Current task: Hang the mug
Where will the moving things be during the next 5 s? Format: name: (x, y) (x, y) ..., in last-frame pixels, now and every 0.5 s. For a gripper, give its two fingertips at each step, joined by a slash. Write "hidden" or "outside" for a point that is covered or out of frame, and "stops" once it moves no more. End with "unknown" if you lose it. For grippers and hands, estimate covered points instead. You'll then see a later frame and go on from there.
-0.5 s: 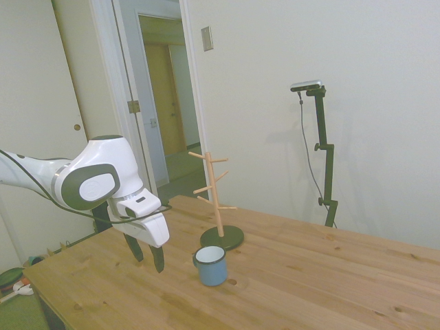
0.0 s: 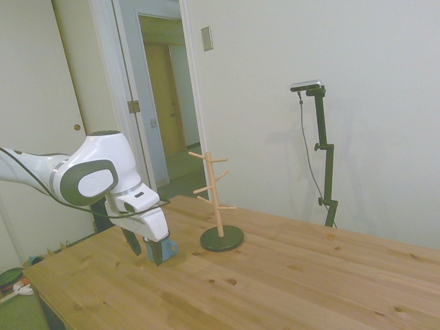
blue mug: (159, 245) (159, 245) (159, 245) (159, 245) (159, 244) (159, 244) (159, 243) (160, 246) (161, 240) (163, 221) (169, 209)
gripper: (158, 261)/(140, 252) (141, 238)/(123, 233) (148, 231)/(132, 229) (152, 232)/(136, 231) (154, 235)/(137, 234) (156, 240)/(140, 238) (155, 244)/(144, 242) (154, 247)/(149, 246) (158, 248)/(158, 248) (157, 223)/(157, 223) (162, 212)/(162, 212)

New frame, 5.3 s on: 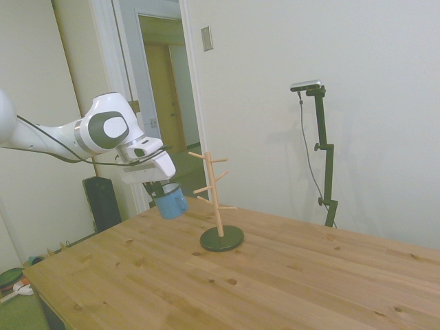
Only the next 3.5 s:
blue mug: (170, 201) (177, 185) (177, 185) (181, 187) (186, 190) (190, 186) (201, 195) (212, 204)
gripper: (164, 206)/(164, 206) (170, 188)/(170, 188) (170, 187)/(170, 187) (174, 191)/(174, 191) (178, 194)/(178, 194) (182, 191)/(182, 191) (182, 192)/(182, 192) (187, 194)/(185, 195)

